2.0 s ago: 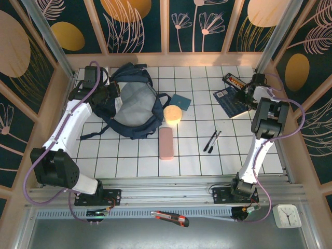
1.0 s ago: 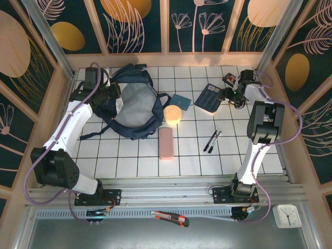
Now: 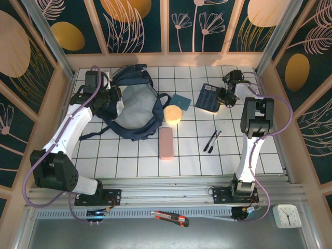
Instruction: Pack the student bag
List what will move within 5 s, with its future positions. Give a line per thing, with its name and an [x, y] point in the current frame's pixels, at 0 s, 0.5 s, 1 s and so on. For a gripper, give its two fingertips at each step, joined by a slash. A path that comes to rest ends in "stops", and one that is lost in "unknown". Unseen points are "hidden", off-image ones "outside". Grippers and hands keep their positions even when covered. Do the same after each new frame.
dark blue book: [209, 98] [208, 99] [209, 102] [209, 104] [209, 104] [209, 104] [209, 104] [208, 103] [206, 102] [204, 101] [202, 98]
robot's left gripper: [118, 93]/[118, 92] [117, 93]/[118, 93] [118, 94]/[119, 94] [114, 91]/[131, 87] [161, 84]/[175, 82] [186, 99]/[197, 98] [194, 107]/[204, 106] [194, 105]/[203, 105] [192, 104]/[200, 103] stops
robot's right gripper: [219, 102]/[221, 102] [218, 103]/[218, 103] [217, 89]/[217, 89] [213, 95]/[220, 101] [214, 104]/[220, 110] [213, 106]/[219, 112] [213, 107]/[219, 112] [212, 107]/[218, 111] [214, 108]/[214, 108] [210, 107]/[211, 108] [204, 107]/[206, 109]

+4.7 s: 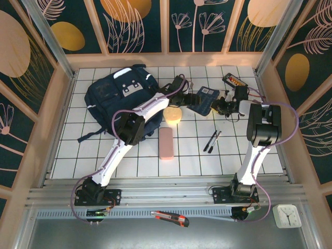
dark blue book: [203, 101] [201, 96] [199, 92] [181, 90] [166, 88] [163, 87] [165, 89] [168, 91] [183, 98] [180, 100] [179, 102]
robot's left gripper: [190, 103]/[198, 102] [190, 103]/[199, 103] [182, 98]/[195, 97] [164, 86]/[174, 82] [159, 89]/[160, 88] [160, 85]/[161, 85] [160, 89]/[161, 89] [146, 93]/[159, 90] [131, 111]/[146, 118] [135, 108]/[147, 115] [145, 105]/[146, 105]
robot's right gripper: [210, 107]/[211, 108] [205, 108]/[205, 108] [207, 101]/[208, 101] [181, 98]/[181, 98] [179, 96]/[183, 101] [169, 95]/[174, 100] [168, 89]/[169, 91] [174, 89]/[175, 89] [188, 97]/[189, 97] [186, 100]/[187, 100] [185, 100]/[186, 101]

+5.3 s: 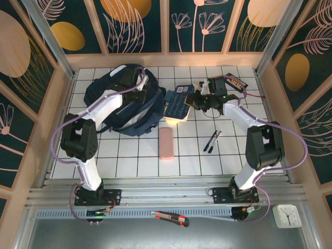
navy backpack: [127, 100] [136, 105] [137, 105] [139, 105] [143, 106] [149, 106] [152, 107] [150, 106] [149, 105] [149, 103] [151, 100]
dark blue book: [179, 103] [157, 101] hidden hidden hidden hidden hidden hidden hidden hidden hidden
round yellow container: [173, 114] [178, 114] [181, 113] [181, 113] [184, 114] hidden hidden hidden [186, 115] [186, 114] hidden
robot's left gripper: [143, 96]/[143, 96] [143, 86]/[143, 86] [145, 84]/[145, 84] [144, 84]/[144, 84] [146, 82]/[146, 82] [140, 85]/[152, 85] [109, 95]/[126, 89] [114, 119]/[127, 110] [121, 128]/[130, 119] [120, 128]/[128, 119] [118, 122]/[125, 111]
robot's right gripper: [185, 102]/[186, 103] [161, 99]/[162, 100] [142, 95]/[142, 96] [142, 90]/[150, 99] [159, 96]/[170, 104] [165, 98]/[175, 104] [178, 103]/[191, 111] [174, 115]/[188, 124] [173, 114]/[185, 121] [181, 101]/[181, 102] [188, 76]/[202, 84]

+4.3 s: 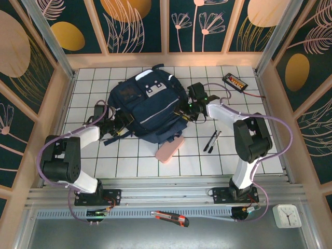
navy backpack: [148, 104] [150, 101] [152, 98] [154, 96] [154, 96] [156, 93] [157, 91] [158, 91] [158, 91] [158, 91] [153, 92]
robot's left gripper: [123, 128]/[131, 120] [117, 126]/[125, 116] [120, 119]/[126, 109] [123, 121]/[127, 113] [131, 115]/[131, 115] [135, 103]/[135, 102] [137, 101]/[137, 100] [138, 99]/[138, 99] [139, 98]/[139, 98] [139, 98]/[139, 98] [131, 98]/[131, 98]
robot's right gripper: [176, 112]/[183, 116] [185, 83]/[190, 86] [186, 83]/[201, 90] [167, 92]/[183, 95] [160, 101]/[177, 101] [156, 117]/[169, 117] [158, 122]/[168, 123] [161, 120]/[170, 120] [165, 116]/[170, 116] [168, 117]/[168, 117] [188, 116]/[189, 116]

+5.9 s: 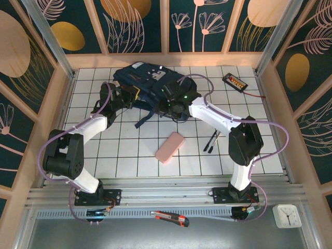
navy backpack: [156, 89] [156, 89] [157, 89] [157, 89] [157, 89] [157, 90] [156, 90] [155, 91] [151, 92] [144, 92] [139, 93]
robot's left gripper: [139, 90]/[139, 90] [139, 89]/[139, 89] [139, 89]/[139, 88] [141, 88]/[141, 88] [141, 88]/[141, 88] [141, 88]/[141, 88] [141, 89]/[141, 89] [137, 94]/[138, 93] [129, 94]/[129, 94] [121, 109]/[123, 93] [138, 120]/[139, 106]
robot's right gripper: [159, 111]/[168, 114] [159, 112]/[170, 115] [157, 107]/[168, 109] [164, 113]/[175, 116] [163, 110]/[172, 113] [167, 108]/[171, 109] [169, 109]/[170, 109] [183, 112]/[184, 113] [177, 114]/[178, 115] [150, 111]/[151, 111] [139, 115]/[140, 115]

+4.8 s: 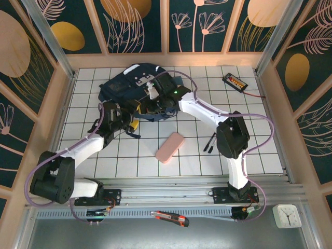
navy backpack: [140, 92] [138, 94] [132, 96] [131, 95] [133, 93] [135, 92] [136, 92] [137, 92] [138, 92] [137, 93] [136, 94]
robot's left gripper: [137, 120]/[140, 105] [136, 115]/[137, 108] [129, 115]/[129, 114] [127, 112]/[127, 111] [131, 106]/[131, 104] [134, 102]/[135, 101] [137, 103]/[138, 102] [138, 103]/[138, 101] [138, 104]/[138, 103] [137, 106]/[138, 104] [131, 106]/[131, 105]
robot's right gripper: [141, 113]/[141, 113] [138, 117]/[139, 117] [154, 115]/[155, 115] [138, 110]/[147, 110] [134, 110]/[145, 110] [137, 108]/[147, 108] [137, 112]/[148, 111] [139, 113]/[147, 112] [144, 112]/[145, 112] [166, 113]/[167, 113] [171, 108]/[171, 109]

